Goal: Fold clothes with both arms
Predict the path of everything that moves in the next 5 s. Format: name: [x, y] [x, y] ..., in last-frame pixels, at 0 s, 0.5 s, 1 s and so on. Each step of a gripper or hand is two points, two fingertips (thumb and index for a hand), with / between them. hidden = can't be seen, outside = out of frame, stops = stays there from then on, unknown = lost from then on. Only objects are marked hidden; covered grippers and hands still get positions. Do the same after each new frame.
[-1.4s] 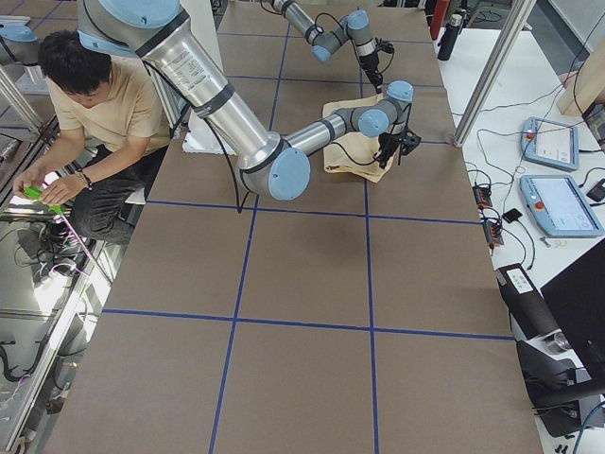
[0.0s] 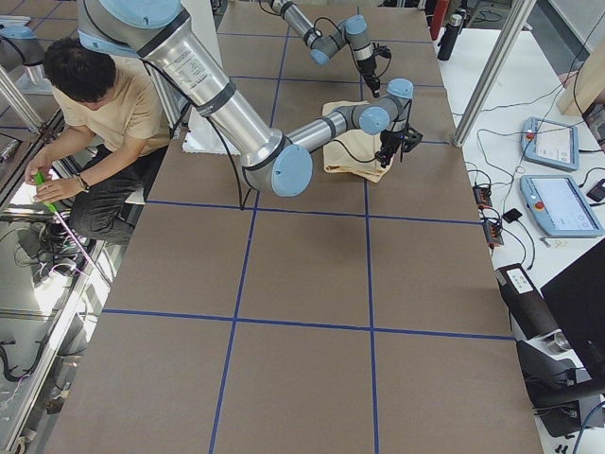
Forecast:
pale yellow shirt: [358, 140] [358, 140] [358, 140] [358, 140] [358, 140] [358, 140] [358, 140] [353, 141] [337, 146] [322, 148] [308, 149]
hand on the left: [40, 176]/[33, 184] [42, 176]/[34, 185] [44, 177]/[35, 186] [44, 178]/[35, 187] [38, 183]/[28, 191] [33, 187]/[22, 195] [28, 190]/[17, 199] [25, 191]/[15, 202] stops
hand on the right: [43, 184]/[34, 198] [56, 182]/[48, 196] [68, 180]/[61, 195] [81, 171]/[75, 186] [96, 138]/[91, 149] [111, 106]/[107, 112] [120, 90]/[115, 95] [121, 94]/[113, 101] stops
robot's left gripper: [375, 98]/[376, 98] [378, 94]/[380, 95] [378, 90]/[380, 91] [380, 84]/[383, 86] [383, 81]/[386, 82] [383, 81]/[386, 82] [382, 80]/[385, 82] [382, 80]/[385, 81] [382, 80]/[385, 81] [379, 78]/[381, 79] [361, 74]/[364, 75]
robot's right gripper: [384, 165]/[381, 168] [389, 162]/[386, 165] [364, 162]/[358, 169] [343, 161]/[335, 170] [337, 160]/[329, 170] [329, 161]/[322, 170] [326, 165]/[324, 167] [325, 163]/[325, 163] [302, 157]/[302, 157] [262, 151]/[262, 151] [241, 146]/[241, 146]

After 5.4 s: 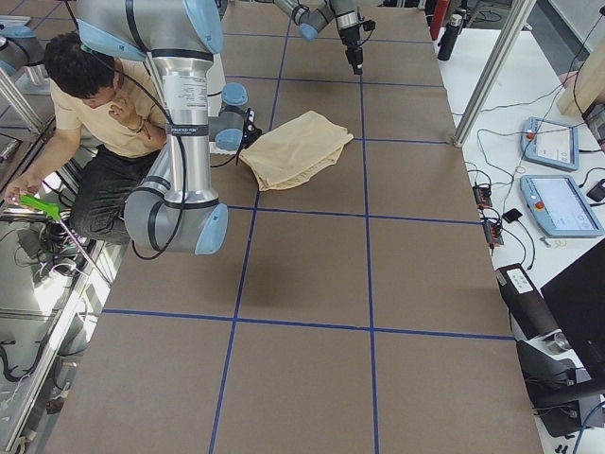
pale yellow shirt: [296, 150] [296, 150] [296, 150] [296, 150] [296, 150] [296, 150] [299, 149] [318, 140] [334, 132] stops
hand on the left: [24, 194]/[13, 203] [23, 199]/[14, 209] [28, 201]/[20, 212] [35, 201]/[31, 212] [36, 200]/[32, 211] [35, 201]/[31, 212] [33, 202]/[29, 213] stops
hand on the right: [120, 97]/[109, 105] [121, 104]/[110, 108] [120, 107]/[109, 110] [118, 107]/[107, 111] [117, 108]/[106, 112] [115, 111]/[103, 115] [112, 114]/[100, 116] [110, 110]/[98, 108] [108, 107]/[97, 102] [106, 107]/[94, 99] [104, 105]/[93, 98]
robot's left gripper: [353, 77]/[356, 78] [328, 88]/[332, 89] [307, 105]/[311, 108] [306, 110]/[311, 113] [307, 112]/[312, 115] [308, 114]/[312, 117] [314, 113]/[315, 113] [340, 103]/[340, 103] [373, 104]/[373, 104] [381, 104]/[383, 106] [386, 95]/[389, 96]
robot's right gripper: [233, 146]/[230, 148] [254, 135]/[239, 148] [302, 128]/[283, 142] [312, 132]/[293, 146] [312, 134]/[293, 148] [312, 134]/[293, 148] [314, 133]/[295, 147] [316, 130]/[297, 144] [322, 130]/[303, 143] [329, 122]/[311, 136] [320, 125]/[303, 139]

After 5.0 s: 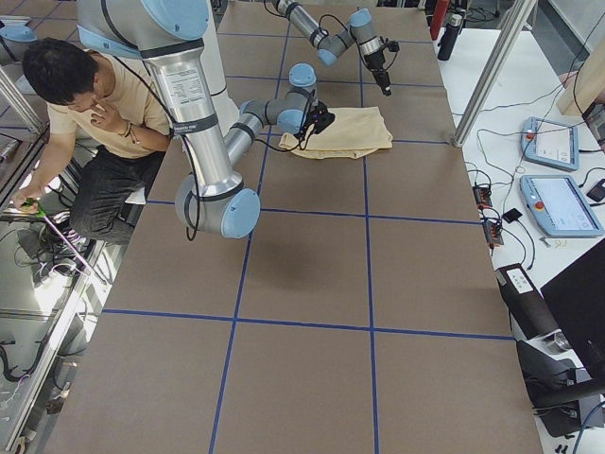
hand on the right: [104, 105]/[93, 98] [102, 102]/[91, 98] [100, 100]/[90, 97] [99, 98]/[90, 96] [99, 97]/[90, 96] [102, 97]/[92, 97] [105, 98]/[94, 99] [109, 95]/[100, 94] [112, 94]/[105, 90] [106, 109]/[95, 107] [101, 117]/[88, 118]
robot's left gripper: [386, 95]/[389, 96] [385, 93]/[388, 95] [384, 93]/[387, 94] [383, 93]/[386, 94] [384, 93]/[386, 94] [383, 92]/[386, 93] [375, 85]/[378, 86] [359, 79]/[362, 78] [316, 81]/[322, 80] [293, 93]/[300, 93] [282, 99]/[291, 99]
robot's right gripper: [320, 125]/[303, 139] [307, 131]/[291, 144] [300, 138]/[286, 150] [299, 142]/[287, 152] [296, 147]/[293, 149] [295, 147]/[294, 147] [293, 144]/[292, 144] [287, 142]/[287, 142] stops

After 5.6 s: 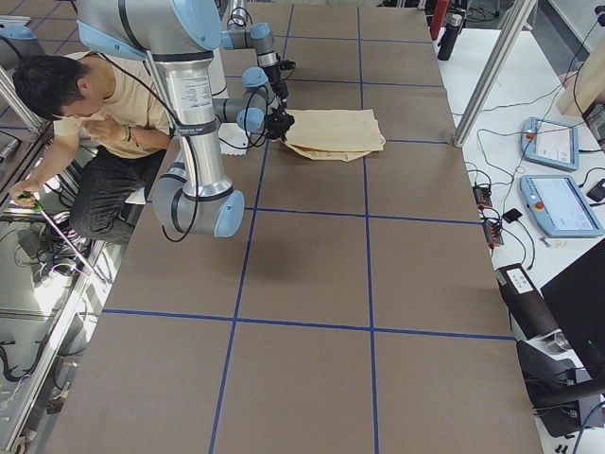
pale yellow shirt: [333, 133] [333, 133] [333, 133] [333, 133] [327, 132] [320, 131] [319, 131] [324, 131] [329, 131] [335, 131] [340, 131]
hand on the right: [96, 121]/[82, 124] [97, 120]/[83, 122] [98, 118]/[83, 120] [98, 116]/[83, 118] [103, 111]/[90, 111] [109, 105]/[97, 103] [110, 103]/[99, 101] [107, 106]/[95, 106] [106, 122]/[94, 123] [107, 142]/[95, 144] [109, 156]/[98, 160]
robot's left gripper: [274, 108]/[285, 109] [274, 112]/[283, 113] [280, 114]/[281, 114] [283, 111]/[283, 111] [269, 107]/[269, 107] [260, 101]/[260, 101] [279, 90]/[279, 90] [301, 90]/[301, 90] [319, 93]/[319, 93] [338, 93]/[339, 93] [355, 97]/[356, 97]
robot's right gripper: [285, 141]/[284, 141] [285, 140]/[284, 140] [285, 140]/[284, 140] [284, 139]/[284, 139] [278, 134]/[278, 135] [272, 128]/[272, 129] [285, 125]/[285, 126] [308, 124]/[307, 125] [328, 127]/[328, 128] [348, 129]/[347, 130] [366, 134]/[365, 135]

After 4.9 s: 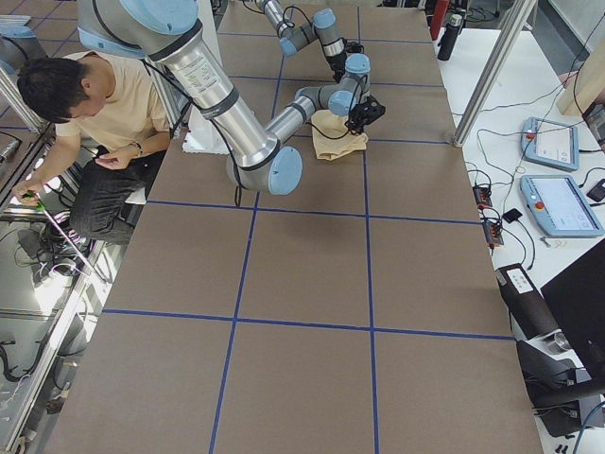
hand on the left: [31, 193]/[27, 204] [32, 194]/[28, 205] [34, 194]/[31, 205] [40, 193]/[37, 206] [46, 192]/[44, 206] [48, 192]/[46, 206] [48, 192]/[46, 206] [41, 190]/[40, 204] stops
hand on the right: [108, 156]/[95, 160] [114, 154]/[105, 160] [115, 160]/[107, 168] [116, 170]/[112, 180] [118, 181]/[116, 192] stops
robot's left gripper: [350, 96]/[350, 96] [367, 91]/[372, 92] [370, 88]/[375, 89] [372, 83]/[376, 83] [372, 80]/[377, 80] [372, 80]/[377, 80] [371, 80]/[375, 80] [371, 80]/[375, 80] [371, 79]/[375, 79] [372, 76]/[376, 77] [371, 63]/[373, 64]
robot's right gripper: [360, 133]/[360, 134] [385, 130]/[378, 136] [387, 122]/[373, 136] [369, 128]/[357, 139] [364, 129]/[353, 138] [361, 131]/[356, 135] [364, 131]/[364, 132] [372, 131]/[372, 131] [378, 132]/[373, 135] [391, 129]/[381, 137] [401, 143]/[391, 153]

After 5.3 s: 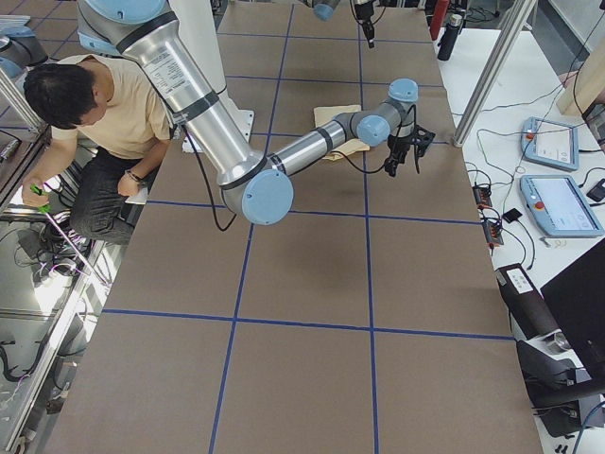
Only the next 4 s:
green-handled reacher stick: [66, 236] [66, 236] [66, 236] [66, 236] [66, 236] [67, 236] [68, 234] [68, 228] [68, 221]
hand on the left: [41, 189]/[40, 204] [40, 189]/[39, 204] [40, 189]/[39, 204] [40, 189]/[39, 204] [41, 189]/[40, 204] [42, 189]/[41, 204] [42, 187]/[41, 203] [40, 177]/[40, 193] [37, 168]/[38, 184]
robot's left gripper: [371, 50]/[372, 51] [371, 22]/[371, 22] outside outside outside outside outside outside outside
robot's right gripper: [401, 161]/[392, 173] [394, 200]/[389, 215] [381, 243]/[380, 262] [362, 261]/[372, 290] [360, 258]/[367, 288] [362, 250]/[364, 281] [358, 249]/[361, 280] stops

